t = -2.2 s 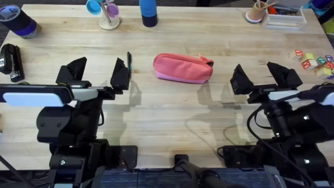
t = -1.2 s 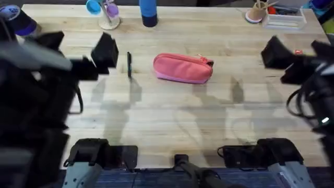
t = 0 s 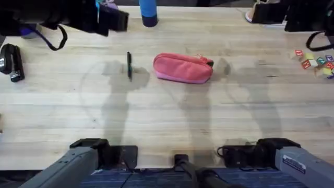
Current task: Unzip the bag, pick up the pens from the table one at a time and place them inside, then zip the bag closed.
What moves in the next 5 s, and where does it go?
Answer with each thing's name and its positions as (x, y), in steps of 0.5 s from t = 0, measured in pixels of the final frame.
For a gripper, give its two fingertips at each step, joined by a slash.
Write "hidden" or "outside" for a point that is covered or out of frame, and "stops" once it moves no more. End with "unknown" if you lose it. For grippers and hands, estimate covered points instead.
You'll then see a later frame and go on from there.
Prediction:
robot's left gripper: (86, 8)/(120, 18) (123, 14)/(142, 41) (136, 20)/(150, 43) (145, 34)/(152, 55) (156, 42)/(161, 62) (161, 50)/(164, 66) (164, 57)/(164, 58) stops
robot's right gripper: (260, 13)/(294, 12) (260, 13)/(294, 12) (260, 13)/(294, 12) (260, 13)/(294, 12) (260, 13)/(294, 12) (260, 13)/(294, 12) (256, 13)/(289, 12) (237, 14)/(263, 14) (232, 16)/(254, 21) (220, 27)/(239, 36) (203, 40)/(221, 47)

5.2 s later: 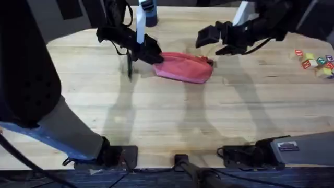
robot's left gripper: (164, 57)/(164, 57) (164, 57)/(164, 57) (164, 57)/(164, 57) (164, 57)/(164, 57) (164, 57)/(164, 57) (164, 57)/(164, 57) (164, 57)/(164, 57) (164, 58)/(164, 58) (163, 57)/(163, 57) (164, 57)/(164, 57) (162, 47)/(166, 65)
robot's right gripper: (198, 45)/(216, 51) (193, 50)/(210, 55) (194, 55)/(205, 58) (198, 56)/(198, 56) (201, 49)/(201, 49) (201, 47)/(201, 47) (174, 45)/(174, 45) (153, 45)/(153, 45) (151, 44)/(161, 45) (177, 43)/(198, 43) (181, 43)/(203, 40)

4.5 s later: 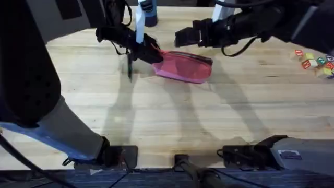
robot's left gripper: (164, 57)/(164, 57) (162, 47)/(166, 65) (147, 36)/(153, 60) (139, 37)/(147, 66) stops
robot's right gripper: (177, 43)/(198, 43) (181, 43)/(203, 40) (186, 41)/(208, 33) (191, 38)/(212, 22) (198, 34)/(205, 26) (200, 34)/(200, 34) (191, 51)/(191, 51) (188, 55)/(188, 55) (185, 61)/(185, 61) (182, 71)/(188, 54) (182, 71)/(188, 54)

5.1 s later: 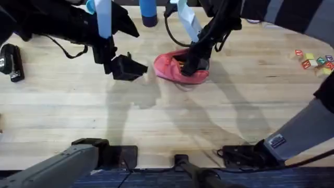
black pen with green accents: (129, 66) (129, 66) (129, 66) (129, 66) (129, 66) (129, 65) (129, 62) (129, 60) (149, 32) (173, 27) (195, 40)
robot's left gripper: (139, 36)/(147, 66) (129, 33)/(141, 60) (111, 35)/(131, 53) (114, 47)/(135, 57) (121, 58)/(139, 64) (124, 61)/(139, 66) (131, 63)/(132, 64) (132, 58)/(132, 58) (145, 19)/(145, 19) (179, 24)/(179, 24) (197, 38)/(197, 38)
robot's right gripper: (182, 71)/(188, 54) (184, 56)/(194, 35) (206, 14)/outside outside outside outside outside outside outside outside outside

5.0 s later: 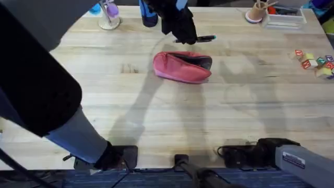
black pen with green accents: (195, 40) (194, 46) (194, 56) (194, 62) (191, 63) (188, 64) (188, 64) (188, 64) hidden hidden hidden
robot's left gripper: (197, 38)/(197, 38) (197, 45)/(197, 45) (199, 55)/(199, 55) (198, 59)/(198, 59) (198, 60)/(198, 60) (188, 65)/(188, 65) (179, 60)/(185, 68) (176, 56)/(187, 71) (163, 35)/(174, 54) (143, 31)/(153, 52) (119, 38)/(127, 58)
robot's right gripper: outside outside outside outside outside outside outside outside outside (260, 4)/outside (221, 21)/(247, 2)

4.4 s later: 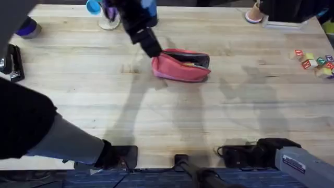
robot's left gripper: (148, 31)/(159, 52) (121, 31)/(130, 52) (115, 51)/(122, 69) (122, 54)/(128, 75) stops
robot's right gripper: (263, 1)/outside (228, 19)/(255, 0) (182, 31)/(204, 12) (148, 43)/(173, 31) (141, 55)/(166, 43) (141, 55)/(166, 43) (143, 57)/(169, 54) (141, 58)/(167, 58) (137, 58)/(162, 58) (150, 55)/(161, 56) (157, 55)/(158, 55)

